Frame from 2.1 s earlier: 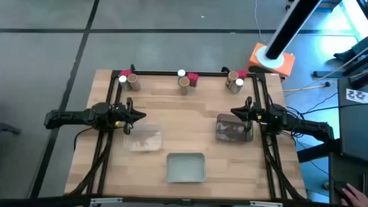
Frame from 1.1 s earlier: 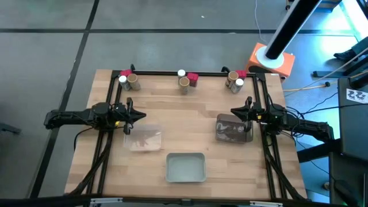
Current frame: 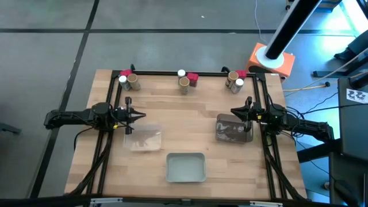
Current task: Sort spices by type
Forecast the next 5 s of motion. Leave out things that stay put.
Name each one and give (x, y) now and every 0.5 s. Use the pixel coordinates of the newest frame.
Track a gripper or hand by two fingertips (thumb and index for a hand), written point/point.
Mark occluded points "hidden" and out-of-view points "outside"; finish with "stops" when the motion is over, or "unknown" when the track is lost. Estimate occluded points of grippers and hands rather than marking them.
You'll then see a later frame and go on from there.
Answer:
robot's left gripper: (146, 115)/(146, 115) (146, 115)/(146, 115) (145, 110)/(145, 110) stops
robot's right gripper: (231, 111)/(231, 110) (234, 102)/(234, 101) (240, 86)/(241, 85) (241, 73)/(242, 72) (244, 75)/(246, 74) (239, 82)/(247, 76) (236, 84)/(245, 78) (235, 87)/(243, 82) (236, 86)/(242, 83) (239, 86)/(244, 82) (240, 90)/(245, 86)

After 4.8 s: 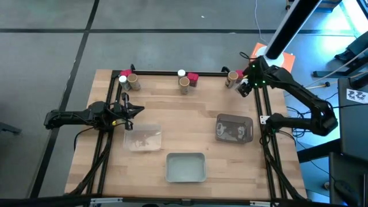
white-capped spice jar: (242, 86) (236, 99) (231, 114) (226, 120) (223, 122) stops
robot's left gripper: (144, 108)/(144, 108) (144, 108)/(144, 108) (144, 108)/(144, 108) (144, 108)/(144, 108) (144, 108)/(144, 108) (144, 108)/(144, 108) (143, 106)/(143, 107) (137, 92)/(140, 100) (139, 83)/(144, 91) (132, 90)/(138, 98) (125, 96)/(132, 102)
robot's right gripper: (241, 87)/(246, 83) (236, 100)/(239, 95) (232, 119)/(234, 112) (227, 122)/(229, 115) (224, 126)/(225, 119) (223, 124)/(225, 117) (224, 124)/(227, 114) (219, 119)/(222, 106) (214, 115)/(217, 102) (213, 114)/(216, 101) (212, 113)/(214, 100)

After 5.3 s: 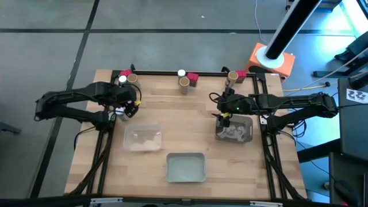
white-capped spice jar: (122, 114) (122, 114) (122, 114) (122, 114) (122, 113) (124, 112) (126, 112) (136, 108) (144, 105) (164, 103) (187, 112)
robot's left gripper: (125, 99)/(132, 105) (124, 103)/(130, 110) (125, 106)/(131, 113) (122, 106)/(128, 113) (118, 106)/(124, 112) (117, 108)/(123, 116) (120, 109)/(124, 115) (132, 104)/(136, 109) (142, 101)/(145, 107) (162, 98)/(164, 104) (185, 105)/(187, 112)
robot's right gripper: (212, 114)/(214, 100) (212, 115)/(214, 101) (212, 115)/(214, 101) (212, 115)/(214, 101) (211, 114)/(214, 101) (212, 114)/(214, 101) (212, 114)/(214, 101) (212, 116)/(215, 103) (213, 119)/(215, 106) (216, 119)/(218, 106) (228, 116)/(232, 104)

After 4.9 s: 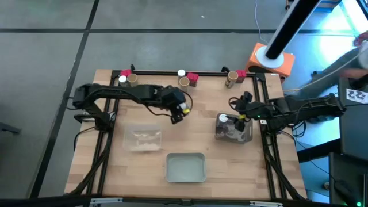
white-capped spice jar: (183, 109) (202, 121) (217, 129) stops
hand on the left: (342, 72)/(340, 76) (287, 57)/(286, 60) (233, 55)/(235, 59) (188, 49)/(191, 53) (139, 41)/(143, 46) (79, 27)/(78, 34) outside outside outside outside outside
robot's left gripper: (181, 103)/(183, 110) (201, 114)/(203, 122) (220, 122)/(221, 130) (221, 123)/(223, 130) (218, 123)/(220, 130) (218, 124)/(220, 132) (220, 126)/(221, 133) (221, 122)/(223, 130) (201, 116)/(202, 124) (178, 101)/(180, 109) (155, 83)/(159, 90)
robot's right gripper: (226, 117)/(230, 104) (230, 116)/(235, 103) (232, 116)/(237, 103) (232, 116)/(237, 104) (232, 116)/(237, 104) (232, 116)/(237, 104) (232, 116)/(237, 104) (233, 116)/(238, 104) (232, 116)/(237, 104) (229, 109)/(235, 97) (222, 109)/(227, 96)

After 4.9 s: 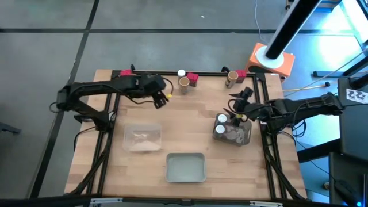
tan-lidded spice jar: hidden hidden (134, 82) (134, 82) (134, 82) (134, 82) (136, 82) (141, 86) hidden hidden hidden
robot's left gripper: (159, 85)/(163, 92) (151, 79)/(155, 87) (132, 66)/(141, 74) (130, 70)/(139, 77) (128, 74)/(137, 81) (131, 77)/(139, 83) (135, 79)/(141, 85) (143, 83)/(148, 90) (147, 104)/(150, 113) (139, 124)/(141, 133) (134, 126)/(138, 135)
robot's right gripper: (223, 108)/(229, 95) (216, 106)/(222, 93) (215, 102)/(221, 90) stops

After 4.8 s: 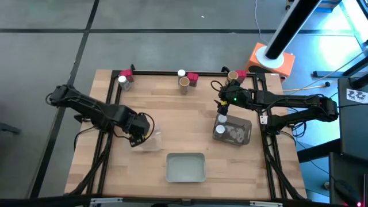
tan-lidded spice jar: (184, 86) (184, 86) (184, 86) (184, 86) (184, 86) (184, 86) (184, 86) (184, 86) (184, 86) (182, 91) (176, 100)
robot's left gripper: (134, 127)/(138, 136) (134, 126)/(137, 135) (137, 125)/(141, 136) (149, 108)/(152, 121) (155, 102)/(159, 114) (161, 103)/(164, 115) (160, 103)/(164, 115) (161, 103)/(164, 115) (161, 103)/(165, 115) (160, 103)/(165, 115) (160, 107)/(163, 119)
robot's right gripper: (214, 100)/(220, 88) (213, 100)/(219, 88) (213, 100)/(219, 88) (211, 99)/(217, 88) (199, 96)/(205, 85) (188, 86)/(194, 76) (181, 85)/(187, 76) (181, 87)/(187, 77) (180, 86)/(186, 77) (179, 89)/(183, 81) (173, 102)/(176, 93)

